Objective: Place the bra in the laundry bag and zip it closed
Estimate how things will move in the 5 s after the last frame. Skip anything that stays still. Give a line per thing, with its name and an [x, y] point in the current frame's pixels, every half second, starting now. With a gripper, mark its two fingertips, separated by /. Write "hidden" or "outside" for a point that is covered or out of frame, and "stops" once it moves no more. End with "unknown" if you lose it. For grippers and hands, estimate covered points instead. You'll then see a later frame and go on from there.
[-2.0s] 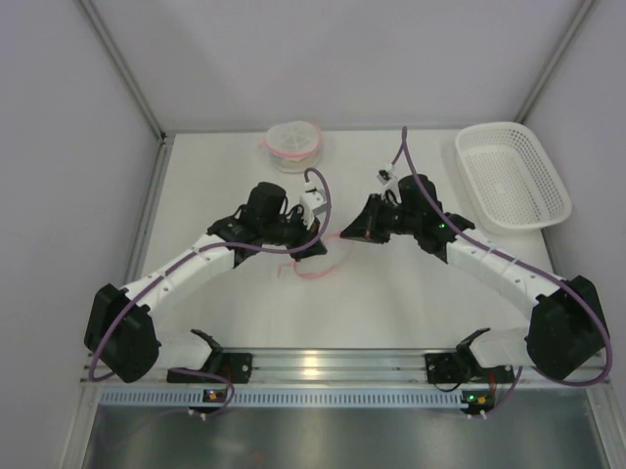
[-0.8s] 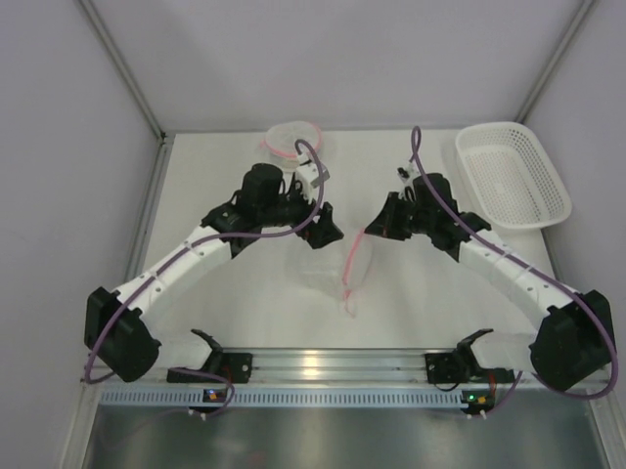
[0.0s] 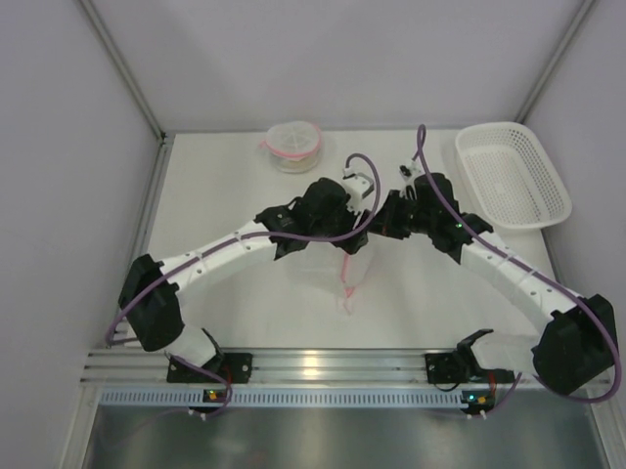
white mesh laundry bag with pink zipper: [335, 264] [330, 258] [323, 249] [328, 256] [354, 251] [358, 255] [358, 258] [359, 260] stops
robot's left gripper: [348, 228]/[367, 242] [356, 238]/[356, 238] [335, 246]/[335, 246] [337, 258]/[337, 258] [357, 226]/[359, 227] [325, 252]/[345, 260] [342, 250]/[359, 265] [350, 259]/[360, 268] [353, 259]/[360, 266] [347, 253]/[361, 266] [351, 255]/[364, 269]
robot's right gripper: [364, 227]/[364, 227] [366, 227]/[366, 227] [379, 220]/[379, 220] [381, 220]/[381, 220] [400, 214]/[416, 218] [384, 225]/[405, 228] [368, 226]/[385, 225] [353, 239]/[366, 236] [356, 237]/[368, 235] [360, 235]/[369, 233] [361, 242]/[368, 241]

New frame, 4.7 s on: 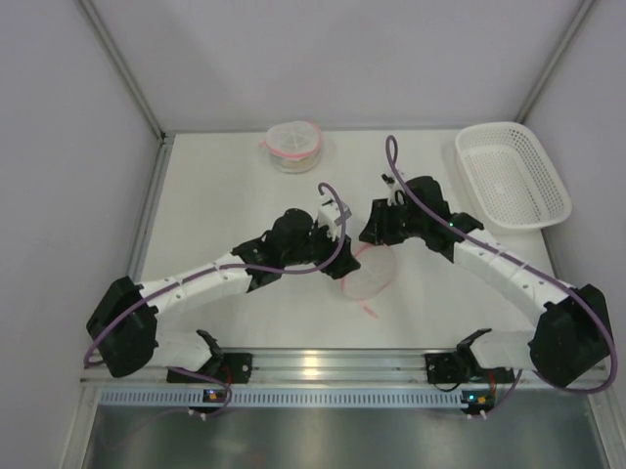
white mesh laundry bag with pink zipper: [361, 261] [362, 263] [364, 262] [363, 259] [362, 257] [363, 254] [366, 258] [378, 257] [395, 249] [413, 241] [395, 244]
robot's left gripper: [347, 253]/[361, 267] [352, 256]/[365, 270] [351, 255]/[365, 268] [365, 260]/[366, 261] [363, 257]/[363, 257] [358, 263]/[358, 263] [346, 263]/[354, 268] [365, 215]/[387, 232] [368, 232]/[390, 245] [369, 224]/[392, 237] [380, 235]/[400, 250]
robot's right gripper: [360, 237]/[369, 236] [365, 244]/[367, 243] [370, 240]/[370, 240] [374, 233]/[374, 233] [378, 232]/[378, 232] [391, 230]/[391, 230] [397, 234]/[397, 234] [397, 222]/[397, 222] [401, 217]/[401, 217] [403, 205]/[403, 205] [399, 210]/[399, 210]

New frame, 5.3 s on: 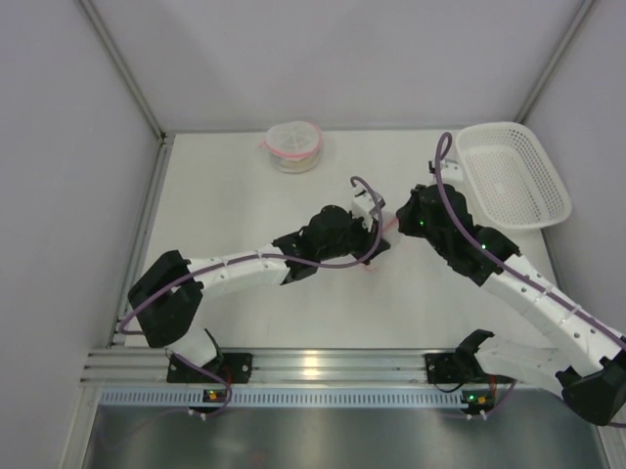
white mesh laundry bag with pink zipper: [381, 240] [362, 250] [356, 256] [349, 268] [344, 273] [345, 274] [345, 272] [343, 270] [342, 270] [348, 273] [352, 274]
robot's left gripper: [390, 246]/[390, 246] [367, 254]/[368, 254] [362, 264]/[362, 264] [354, 275]/[354, 276] [349, 290]/[349, 291] [347, 293]/[347, 294] [345, 295]/[345, 295] [343, 295]/[343, 295] [343, 296]/[343, 297] [344, 258]/[362, 285] [353, 246]/[372, 268]
robot's right gripper: [399, 211]/[399, 211] [392, 217]/[392, 217] [402, 219]/[402, 219] [394, 218]/[394, 218] [373, 235]/[374, 235] [363, 257]/[375, 258] [363, 266]/[372, 269] [366, 268]/[376, 273] [365, 269]/[368, 270] [371, 254]/[371, 254] [371, 249]/[371, 249]

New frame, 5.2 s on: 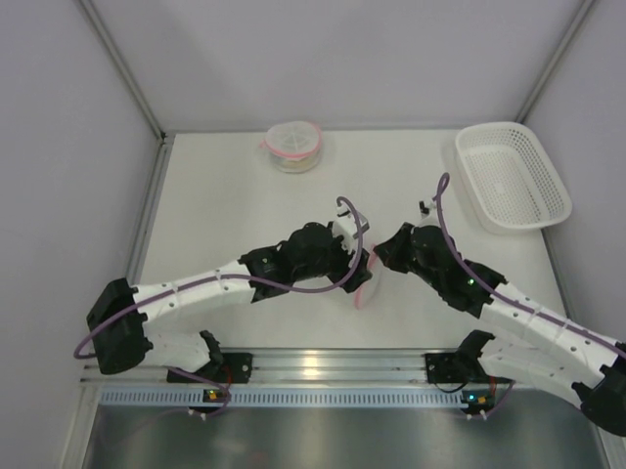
white mesh laundry bag with pink zipper: [352, 274] [352, 269] [342, 266] [336, 280] [335, 283] [335, 284] [335, 282] [337, 276] [338, 283] [333, 288] [332, 290]
robot's left gripper: [354, 258]/[372, 276] [355, 266]/[373, 281] [345, 286]/[346, 287] [344, 301]/[344, 301] [342, 303]/[343, 303] [339, 303]/[339, 303] [338, 298]/[338, 299] [336, 293]/[336, 294] [337, 303]/[337, 304] [344, 297]/[344, 297] [338, 297]/[338, 298]
robot's right gripper: [376, 248]/[376, 248] [375, 245]/[375, 245] [371, 243]/[383, 247] [342, 260]/[357, 255] [337, 279]/[345, 271] [338, 286]/[343, 280] [346, 277]/[346, 277] [363, 252]/[363, 252] [346, 277]/[358, 261] [338, 297]/[346, 270] [339, 275]/[351, 256]

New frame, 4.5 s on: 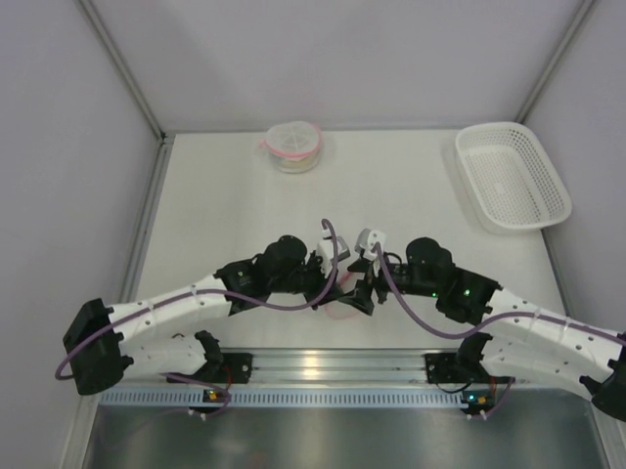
robot's left gripper: [344, 296]/[344, 297] [339, 297]/[339, 297] [335, 301]/[335, 302] [333, 304]/[333, 304] [331, 302]/[331, 302] [330, 301]/[330, 301] [330, 303]/[330, 303] [329, 300]/[329, 301] [330, 294]/[330, 295] [323, 285]/[324, 285] [327, 293]/[327, 293]
robot's right gripper: [338, 297]/[347, 270] [339, 275]/[352, 256] [337, 269]/[354, 250] [325, 283]/[338, 263] [331, 275]/[332, 274] [344, 256]/[344, 256] [327, 274]/[337, 267] [329, 279]/[333, 277] [335, 268]/[335, 268] [361, 255]/[361, 255] [349, 239]/[357, 238]

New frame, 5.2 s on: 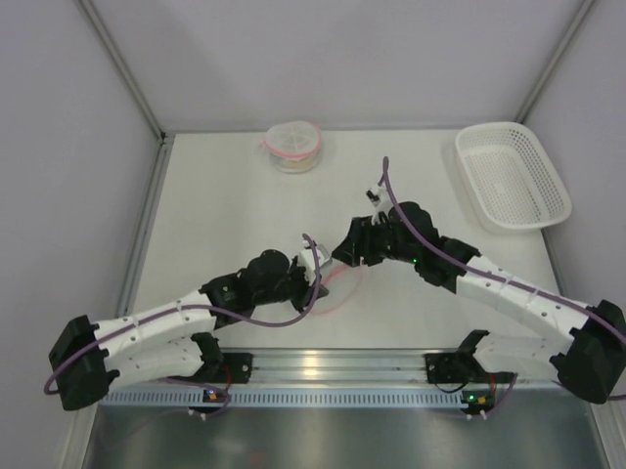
robot's left gripper: [327, 293]/[328, 293] [330, 298]/[331, 299] [331, 302]/[331, 302] stops
robot's right gripper: [333, 253]/[347, 249] [326, 276]/[339, 272] [336, 278]/[338, 278] [344, 265]/[346, 265] [333, 276]/[342, 267] [329, 288]/[334, 276] [331, 289]/[332, 286] [328, 278]/[330, 276] [329, 283]/[334, 276] [334, 285]/[335, 285] [334, 281]/[337, 278]

